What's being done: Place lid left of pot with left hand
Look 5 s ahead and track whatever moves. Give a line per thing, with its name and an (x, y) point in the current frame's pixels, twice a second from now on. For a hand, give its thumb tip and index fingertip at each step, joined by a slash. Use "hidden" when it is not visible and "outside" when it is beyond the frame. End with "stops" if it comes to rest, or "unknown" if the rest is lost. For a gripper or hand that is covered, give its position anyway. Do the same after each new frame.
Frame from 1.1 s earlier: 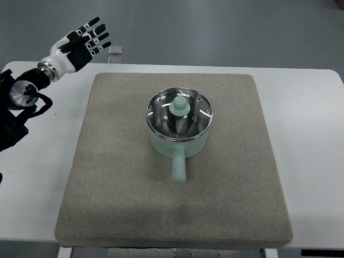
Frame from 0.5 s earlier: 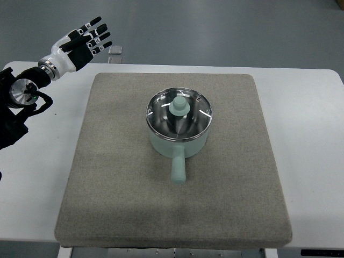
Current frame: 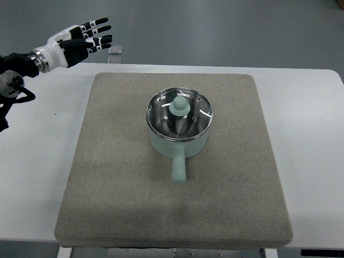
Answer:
black and white five-fingered robot hand: (111, 39)/(107, 19) (115, 53)/(121, 20) (134, 80)/(156, 39) (147, 101)/(189, 68) (154, 105)/(197, 82) (163, 111)/(206, 89) (166, 116)/(202, 101) (169, 114)/(199, 102) (172, 110)/(190, 105) (172, 109)/(187, 105) (173, 106)/(187, 103)

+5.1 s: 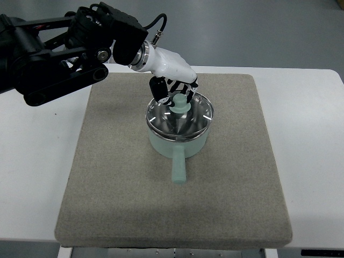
glass lid with mint green knob: (180, 112) (181, 102) (129, 85) (110, 86) (110, 100) (111, 112) stops
black and white five-fingered robot hand: (174, 105)/(188, 103) (175, 95)/(189, 92) (123, 79)/(136, 74) (103, 81)/(115, 75) (104, 96)/(115, 89) (103, 108)/(119, 96) (105, 89)/(117, 53) (99, 62)/(95, 30) (94, 42)/(83, 20) (94, 34)/(87, 22) (93, 32)/(88, 25)

